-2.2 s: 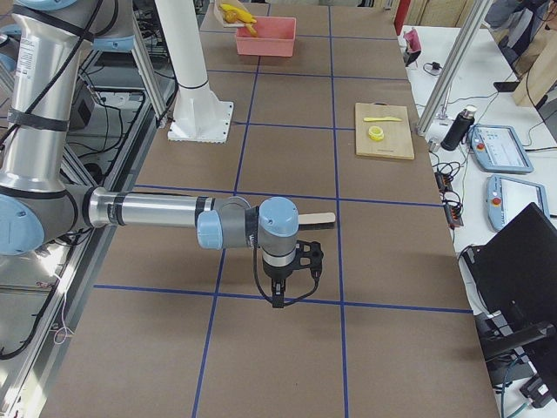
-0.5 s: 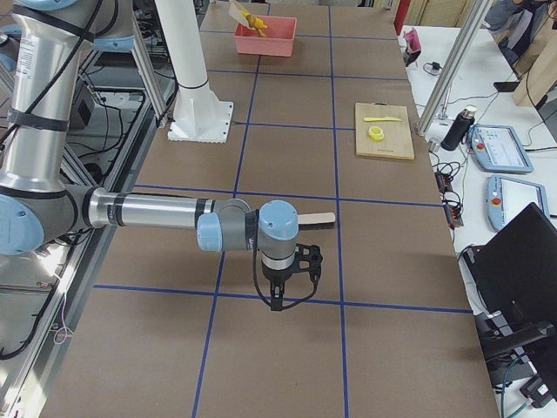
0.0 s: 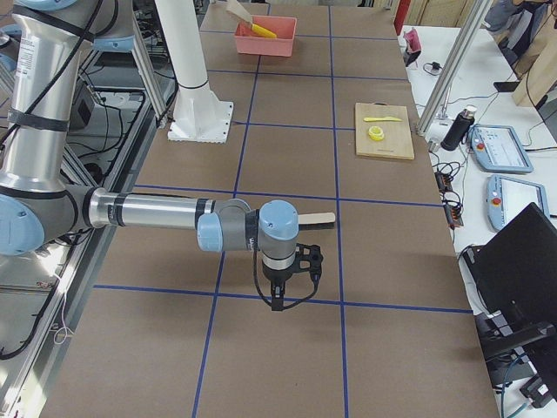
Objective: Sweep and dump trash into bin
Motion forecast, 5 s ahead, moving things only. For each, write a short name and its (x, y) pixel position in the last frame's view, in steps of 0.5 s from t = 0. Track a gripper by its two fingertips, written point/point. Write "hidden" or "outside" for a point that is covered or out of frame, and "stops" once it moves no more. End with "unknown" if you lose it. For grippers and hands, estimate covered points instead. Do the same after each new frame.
beige dustpan: (238, 10) (238, 11) (240, 10) (242, 9) (243, 8) (257, 7) (279, 6) (301, 6) (321, 12) (332, 27) (332, 43)
robot's left gripper: (218, 1)/(218, 1) outside outside outside outside outside outside outside (295, 10)/(295, 10) (314, 24)/(314, 24) (329, 32)/(328, 32)

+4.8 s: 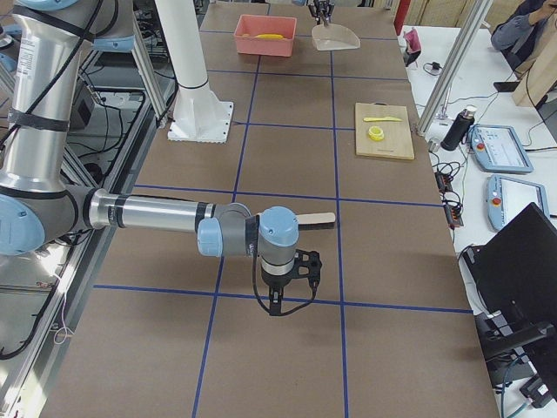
beige dustpan: (335, 37) (329, 52) (323, 68) (317, 84) stops
robot's left gripper: (322, 30)/(321, 30) (334, 40)/(334, 40) (326, 62)/(326, 62) (320, 70)/(320, 70) (322, 73)/(316, 72) (328, 69)/(311, 68) (340, 53)/(323, 55) (352, 25)/(340, 31) (337, 4)/(332, 11) outside/(313, 3) outside/(305, 4)

